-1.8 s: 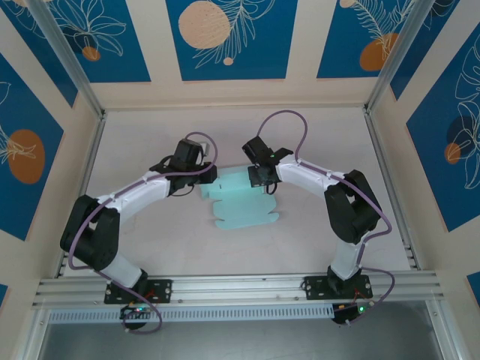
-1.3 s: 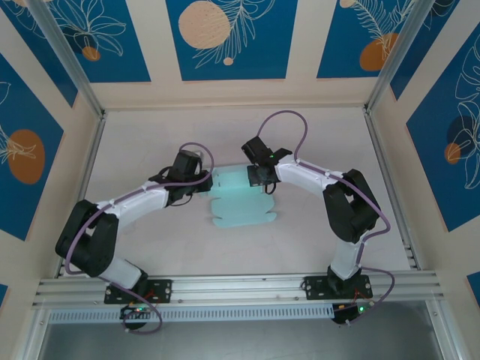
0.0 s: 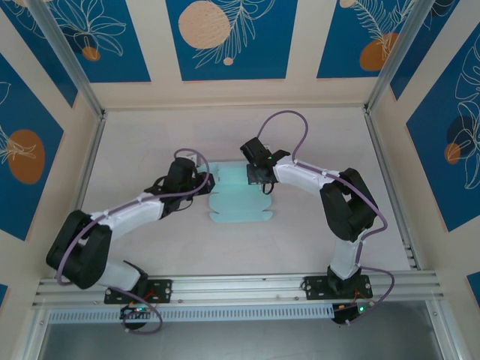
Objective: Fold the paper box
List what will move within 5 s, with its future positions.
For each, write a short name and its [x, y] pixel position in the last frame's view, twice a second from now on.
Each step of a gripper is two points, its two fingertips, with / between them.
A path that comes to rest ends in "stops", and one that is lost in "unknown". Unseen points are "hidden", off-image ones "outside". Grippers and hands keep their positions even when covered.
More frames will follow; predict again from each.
light blue paper box: [237, 191] [235, 191] [235, 191] [234, 191] [233, 190] [232, 189] [232, 189] [230, 187] [232, 183] stops
robot's left gripper: [209, 180]/[213, 179] [204, 193]/[214, 190] [205, 195]/[217, 191] [210, 185]/[219, 183] [217, 185]/[224, 184] [191, 174]/[199, 174] [177, 185]/[183, 182] [190, 174]/[196, 173] [200, 173]/[205, 172] [205, 175]/[213, 176] [207, 169]/[213, 170]
robot's right gripper: [259, 175]/[261, 175] [257, 175]/[258, 175] [256, 176]/[257, 176] [255, 175]/[256, 175] [255, 175]/[256, 175] [254, 174]/[255, 174] [253, 174]/[255, 174] [251, 172]/[252, 172] [251, 169]/[252, 168] stops

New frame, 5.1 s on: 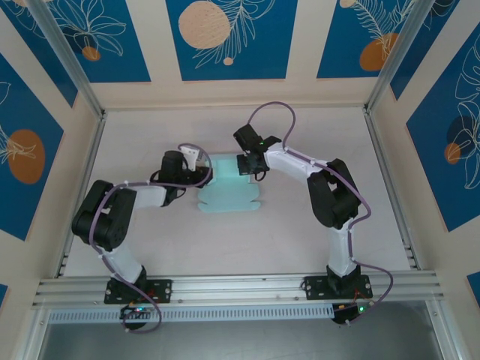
light blue paper box: [228, 183] [220, 184] [215, 187] [217, 184] [221, 180] [222, 179] [224, 183] [230, 195] [234, 202] stops
robot's left gripper: [207, 169]/[213, 171] [201, 168]/[204, 169] [196, 168]/[198, 168] [196, 172]/[198, 172] [198, 171]/[200, 171] [196, 169]/[198, 169] [193, 170]/[204, 169] [183, 164]/[204, 161] [176, 171]/[195, 165] [175, 173]/[195, 167] [176, 186]/[192, 183]
robot's right gripper: [247, 169]/[249, 169] [241, 174]/[243, 174] [238, 176]/[240, 176] [239, 172]/[241, 172] [241, 172]/[243, 172] [241, 169]/[242, 168] [241, 172]/[243, 172] [247, 189]/[248, 188] [248, 197]/[256, 190] [229, 168]/[244, 157] [254, 155]/[271, 151]

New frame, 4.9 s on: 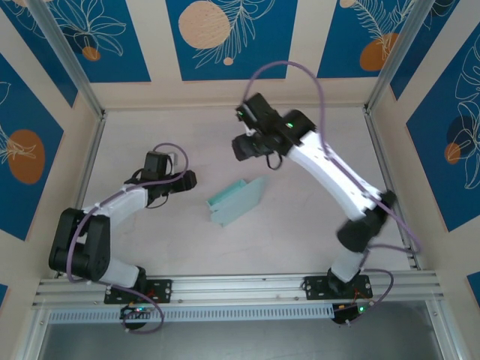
light blue paper box: [235, 201] [235, 201] [235, 201] [229, 196] [236, 191] [235, 182] stops
robot's left gripper: [176, 183]/[192, 179] [182, 193]/[195, 192] [185, 191]/[194, 191] [199, 190]/[205, 190] [221, 207]/[227, 208] [207, 210]/[219, 210] [178, 170]/[197, 173] [196, 161]/[210, 174] [201, 160]/[211, 168] [211, 167]/[218, 172] [218, 169]/[220, 170]
robot's right gripper: [241, 149]/[260, 142] [274, 209]/[282, 209] [258, 211]/[263, 211] [255, 197]/[259, 197] [237, 172]/[241, 172] [257, 153]/[263, 153] [276, 161]/[289, 160] [254, 180]/[271, 173] [252, 176]/[266, 170] [252, 177]/[264, 172] [257, 175]/[261, 174]

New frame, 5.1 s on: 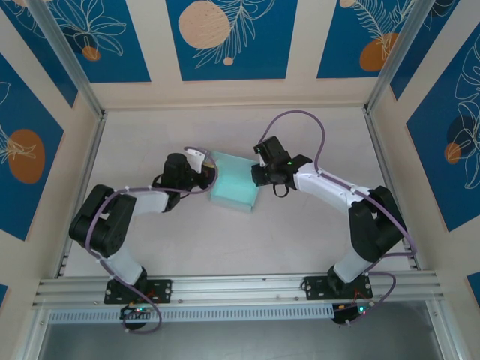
light blue paper box: [235, 182] [235, 181] [235, 180] [236, 178] [240, 173] [245, 167] [245, 168] [243, 168] [234, 165] [226, 168] [217, 175]
robot's left gripper: [218, 169]/[219, 170] [214, 172]/[214, 172] [213, 173]/[213, 173] [213, 173]/[213, 173] [214, 171]/[214, 171] [219, 165]/[219, 165] [219, 167]/[219, 167] [219, 167]/[219, 167] [213, 164]/[213, 164] [207, 164]/[207, 164] [199, 170]/[199, 170]
robot's right gripper: [256, 175]/[260, 174] [249, 175]/[257, 174] [249, 176]/[259, 174] [253, 173]/[265, 171] [260, 165]/[274, 161] [264, 152]/[272, 147] [262, 149]/[272, 143] [259, 151]/[265, 147] [251, 153]/[252, 152] [244, 157]/[245, 157] [236, 167]/[237, 167]

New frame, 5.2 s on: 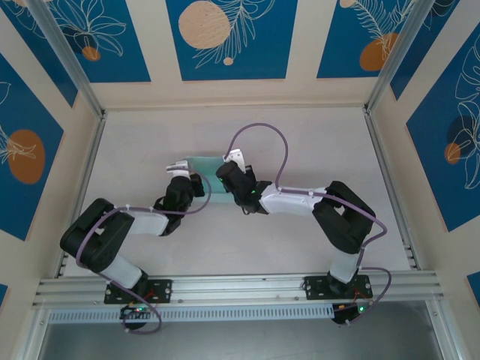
light blue paper box: [214, 178] [214, 180] [213, 180] [212, 180] [210, 184] [208, 189] stops
robot's left gripper: [197, 174]/[197, 174] [200, 174]/[200, 174] [199, 175]/[199, 175] [200, 175]/[200, 175] [199, 175]/[199, 175] [198, 185]/[204, 185] [196, 197]/[212, 201] [175, 197]/[193, 200] [160, 183]/[181, 180] [170, 149]/[192, 147] [184, 162]/[203, 164]
robot's right gripper: [235, 169]/[236, 169] [236, 171]/[237, 171] [235, 168]/[236, 168] [235, 168]/[236, 168] [235, 174]/[236, 174] [234, 181]/[235, 181] [230, 183]/[230, 183] [230, 183]/[230, 183] [230, 184]/[231, 184] [229, 186]/[230, 186] [227, 192]/[228, 192]

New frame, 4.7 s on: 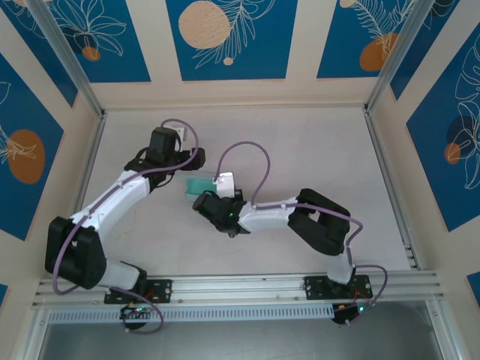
light blue paper box: [207, 188] [211, 189] [213, 191] [204, 202] [193, 215] [189, 218] [188, 218] [188, 218] [191, 218] [195, 219] [216, 212]
robot's left gripper: [178, 154]/[200, 154] [184, 172]/[202, 174] [185, 181]/[203, 183] [186, 182]/[204, 183] [189, 183]/[205, 185] [185, 179]/[203, 181] [176, 174]/[196, 175] [156, 197]/[178, 194] [160, 212]/[179, 206] [168, 218]/[182, 213] [191, 212]/[203, 209]
robot's right gripper: [229, 187]/[230, 187] [226, 196]/[227, 196] [221, 206]/[236, 202] [210, 217]/[234, 206] [203, 230]/[226, 215] [202, 234]/[224, 217] [193, 237]/[215, 218] [199, 235]/[223, 218] [209, 217]/[235, 212] [214, 220]/[229, 219] [231, 204]/[245, 205]

